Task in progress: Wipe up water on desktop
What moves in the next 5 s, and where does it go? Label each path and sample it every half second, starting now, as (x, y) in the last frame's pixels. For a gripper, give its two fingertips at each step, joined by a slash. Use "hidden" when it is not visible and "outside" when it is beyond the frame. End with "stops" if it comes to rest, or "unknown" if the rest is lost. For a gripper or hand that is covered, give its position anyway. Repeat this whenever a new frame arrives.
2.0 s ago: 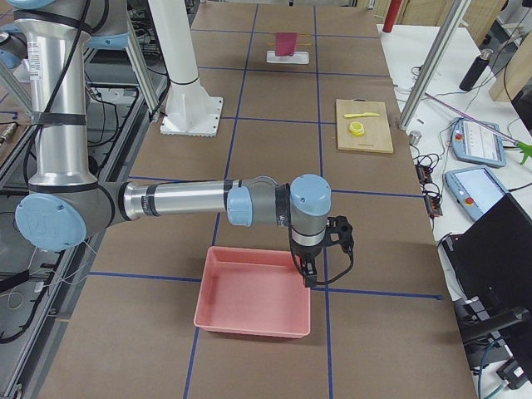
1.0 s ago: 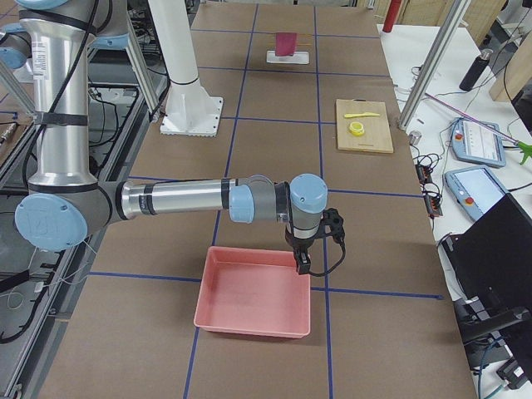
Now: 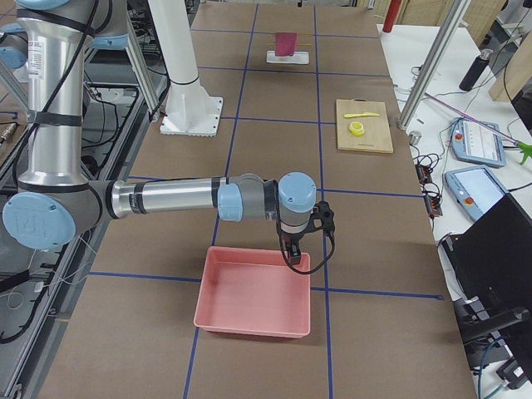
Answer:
robot's left gripper: (304, 4)/(299, 10) (303, 14)/(301, 19) (298, 24)/(296, 29) (295, 30)/(294, 34) (294, 32)/(294, 36) (295, 34)/(294, 38) (294, 36)/(294, 36) (295, 36)/(295, 36) (295, 34)/(295, 34) (299, 28)/(299, 28) (302, 25)/(302, 25)
robot's right gripper: (286, 231)/(292, 259) (286, 222)/(293, 250) (285, 219)/(292, 246) (285, 217)/(291, 244) (285, 217)/(291, 245) (284, 217)/(290, 245) (283, 219)/(289, 247) (283, 219)/(289, 247) (283, 219)/(289, 247) (284, 211)/(290, 239) (285, 201)/(290, 229)

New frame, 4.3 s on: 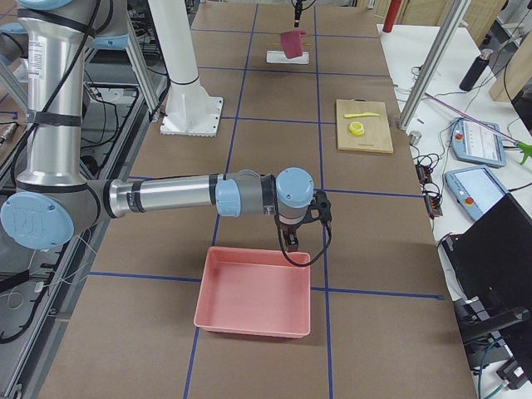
robot's right gripper: (283, 216)/(289, 244) (285, 202)/(290, 230) stops

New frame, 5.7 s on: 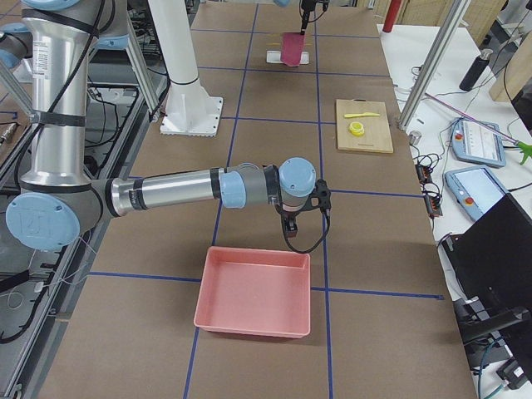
pink cloth: (293, 49) (292, 48) (292, 47) (292, 47) (291, 51) (291, 56) (293, 62) (296, 69) (298, 73) stops
robot's left gripper: (302, 34)/(301, 38) (302, 35)/(301, 39) (301, 37)/(301, 38) (300, 35)/(300, 35) (308, 34)/(308, 34) (307, 43)/(307, 43) (302, 52)/(302, 52) (305, 55)/(305, 55) stops
robot's right gripper: (283, 202)/(288, 230) (283, 202)/(288, 230) (283, 203)/(287, 230) (283, 200)/(287, 227) (285, 167)/(291, 193) (292, 129)/(298, 151) (292, 100)/(299, 120) (282, 83)/(294, 99) (276, 70)/(288, 85) (284, 66)/(295, 80) (287, 67)/(297, 80)

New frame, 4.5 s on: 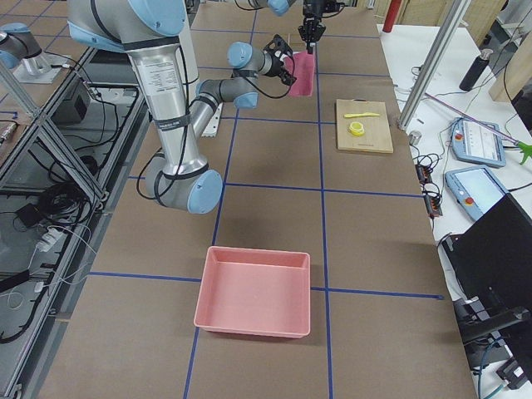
pink cloth: (299, 74) (298, 74) (298, 73) (297, 73) (290, 99) (283, 128) (277, 158) (270, 189) (266, 173) (266, 156) (269, 141)
robot's left gripper: (310, 56)/(310, 56) (308, 55)/(308, 55) (307, 56)/(307, 56) (306, 57)/(308, 57) (311, 44)/(321, 43) (312, 37)/(324, 36) (312, 36)/(323, 34) (311, 36)/(322, 34) (310, 37)/(320, 35) (311, 37)/(321, 35) (315, 32)/(323, 32)
robot's right gripper: (284, 66)/(295, 80) (287, 67)/(297, 80) (289, 69)/(294, 76) (292, 74)/(292, 74) (290, 102)/(290, 102) (277, 134)/(277, 134) (273, 167)/(273, 167) (266, 189)/(266, 190) (261, 173)/(261, 173) (259, 133)/(259, 133) (265, 137)/(265, 137)

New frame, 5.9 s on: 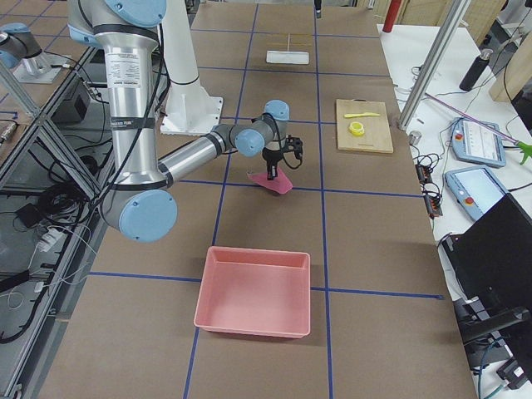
pink cloth: (273, 181) (270, 168) (267, 155) (264, 161) (264, 191) (272, 224) (257, 267) (254, 280) (254, 287) stops
robot's left gripper: (317, 14)/(317, 19) (313, 7)/(311, 13) (312, 7)/(309, 13) (311, 7)/(309, 13) (311, 7)/(309, 13) (311, 7)/(309, 12) (310, 7)/(308, 13) (309, 7)/(307, 12) outside/(306, 5) outside/(292, 3) outside/(288, 3)
robot's right gripper: (270, 177)/(270, 177) (256, 144)/(256, 144) (258, 134)/(258, 134) (260, 162)/(260, 162) (263, 185)/(263, 185) (269, 220)/(270, 221) (255, 258)/(256, 260) (252, 253)/(259, 272) (253, 240)/(262, 267) (257, 237)/(267, 265) (261, 250)/(270, 279)

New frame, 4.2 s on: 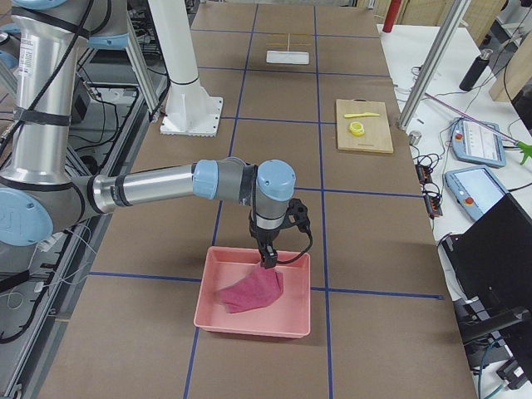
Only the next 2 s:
robot's left gripper: outside/(301, 3) outside/(289, 2) stops
robot's right gripper: (255, 237)/(264, 265) (258, 242)/(268, 270) (263, 254)/(271, 282) (267, 257)/(274, 286) (271, 253)/(278, 281)

